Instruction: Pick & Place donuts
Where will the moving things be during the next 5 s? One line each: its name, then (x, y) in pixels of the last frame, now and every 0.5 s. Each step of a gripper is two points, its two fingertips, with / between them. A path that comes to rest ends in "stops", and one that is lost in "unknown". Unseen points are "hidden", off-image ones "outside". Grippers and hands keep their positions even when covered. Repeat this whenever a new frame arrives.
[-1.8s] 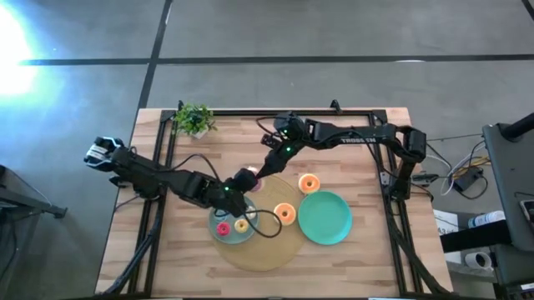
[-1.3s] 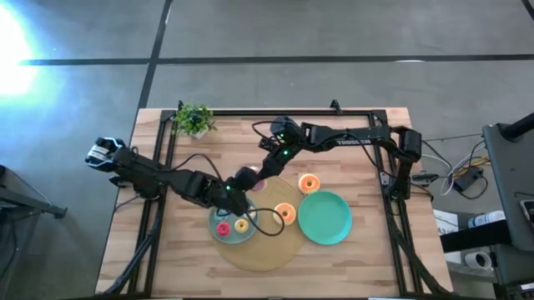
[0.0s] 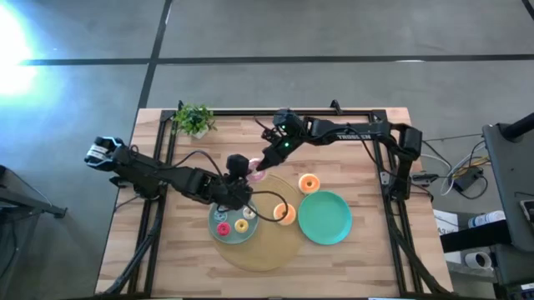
pink frosted donut: (255, 170) (287, 179) (317, 191) (319, 203) (326, 207) (328, 209) (329, 210) (327, 213) (323, 218) stops
robot's left gripper: (251, 173)/(249, 179) (242, 167)/(241, 173) (216, 176)/(218, 182) stops
robot's right gripper: (257, 169)/(258, 168) (266, 165)/(266, 165) (318, 193)/(319, 193) (318, 206)/(319, 206) (325, 211)/(329, 208) (332, 211)/(337, 208) (327, 208)/(331, 206) (321, 212)/(323, 211) (324, 219)/(326, 218) (329, 218)/(332, 217) (327, 218)/(332, 215)

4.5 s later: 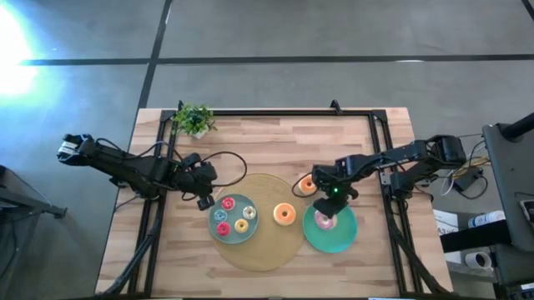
mint frosted donut with drizzle: (309, 183) (309, 183) (309, 183) (309, 183) (309, 183) (309, 183) (309, 183) (308, 183) (305, 184) (303, 185) (291, 150)
robot's left gripper: (214, 178)/(216, 185) (214, 178)/(216, 185) (214, 178)/(216, 185) (214, 178)/(216, 185) (214, 178)/(216, 185) (213, 178)/(216, 185) (213, 178)/(216, 185) (213, 178)/(216, 185) (213, 178)/(216, 184) (214, 176)/(216, 183) (215, 143)/(220, 148)
robot's right gripper: (329, 218)/(332, 217) (327, 218)/(332, 215) (329, 211)/(334, 207) (332, 205)/(336, 201) (326, 208)/(331, 202) (325, 202)/(331, 193) (313, 180)/(321, 173) (304, 191)/(310, 182) (300, 192)/(306, 184) (301, 194)/(305, 189) (275, 133)/(275, 133)

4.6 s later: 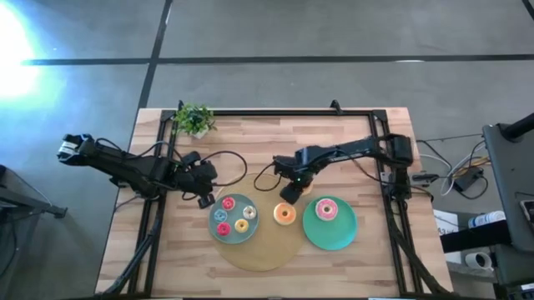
mint frosted donut with drizzle: (302, 185) (288, 141) (272, 114) (270, 127) stops
robot's left gripper: (214, 176)/(216, 182) (217, 134)/(223, 139) (243, 124)/(246, 129) (246, 122)/(242, 122) (258, 121)/(253, 120) (259, 122)/(254, 121) (259, 124)/(253, 124) (261, 120)/(255, 120) (263, 124)/(259, 123) (257, 116)/(249, 118) (261, 122)/(252, 122)
robot's right gripper: (297, 191)/(299, 188) (274, 115)/(274, 115) (270, 111)/(270, 111) (269, 130)/(269, 130) (264, 131)/(263, 131) (265, 129)/(264, 129) (264, 129)/(264, 129) (265, 128)/(265, 128) (268, 128)/(268, 128) (273, 127)/(272, 127) (268, 130)/(267, 129)

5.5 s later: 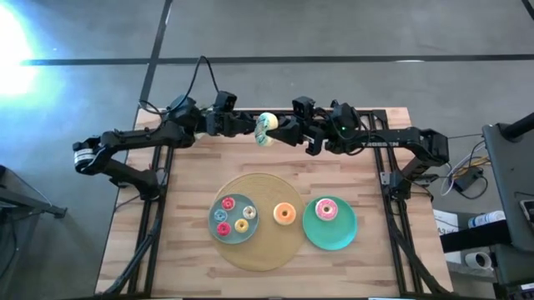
mint frosted donut with drizzle: (266, 129) (265, 129) (265, 128) (265, 129) (264, 131) (266, 133) (267, 136) (270, 137) (280, 153) (291, 195) (313, 214)
robot's left gripper: (264, 123)/(255, 123) (264, 121)/(255, 122) (271, 123)/(262, 123) (268, 123)/(258, 124) (265, 125)/(261, 125) (264, 126)/(263, 126) (266, 127)/(266, 127) (272, 133)/(272, 133) (277, 141)/(277, 141) (293, 190)/(293, 190) (313, 216)/(313, 216)
robot's right gripper: (266, 131)/(265, 131) (265, 131)/(265, 130) (263, 130)/(262, 130) (262, 132)/(261, 131) (264, 129)/(262, 128) (265, 137)/(260, 135) (265, 140)/(260, 138) (276, 150)/(273, 147) (306, 143)/(311, 138) (337, 154)/(349, 151) (342, 156)/(353, 152)

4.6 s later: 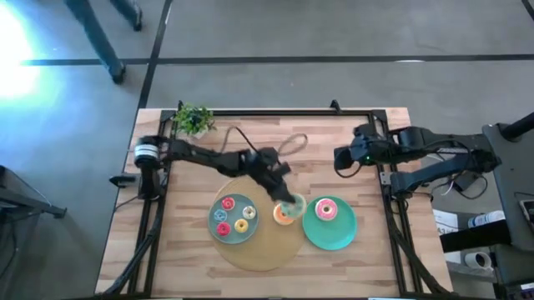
mint frosted donut with drizzle: (293, 206) (318, 217) (320, 227) stops
robot's left gripper: (295, 200)/(295, 200) (319, 213)/(319, 214) (320, 224)/(320, 224) (326, 226)/(326, 226) (322, 225)/(323, 228) (319, 222)/(322, 228) (290, 198)/(292, 206) (283, 212)/(283, 220) (287, 212)/(286, 221) (284, 217)/(283, 225) (285, 215)/(285, 215)
robot's right gripper: (337, 155)/(349, 152) (344, 156)/(355, 151) (354, 154)/(363, 149) (352, 157)/(361, 152) (349, 156)/(358, 151) (349, 156)/(358, 151) (349, 160)/(358, 154) (348, 159)/(357, 154) (348, 159)/(357, 154) (348, 159)/(357, 154) (341, 159)/(348, 151)

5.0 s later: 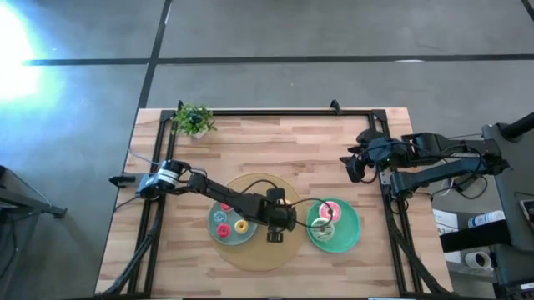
pale pink donut with drizzle: (282, 209) (289, 179) (289, 186) (288, 188) (287, 192) (289, 192) (312, 204) (337, 223) (346, 231) stops
robot's left gripper: (285, 215)/(285, 215) (294, 182)/(294, 182) (289, 189)/(289, 189) (288, 190)/(288, 190) (287, 196)/(287, 196) (293, 192)/(293, 192) (293, 188)/(293, 192) (288, 199)/(288, 204) stops
robot's right gripper: (341, 159)/(348, 151) (334, 165)/(338, 153) (313, 185)/(313, 171) (301, 195)/(298, 180) (295, 196)/(292, 181) (294, 199)/(291, 188) (308, 204)/(308, 201) (343, 230)/(343, 228) (344, 232)/(345, 231) (344, 227)/(348, 220) (336, 225)/(336, 215)

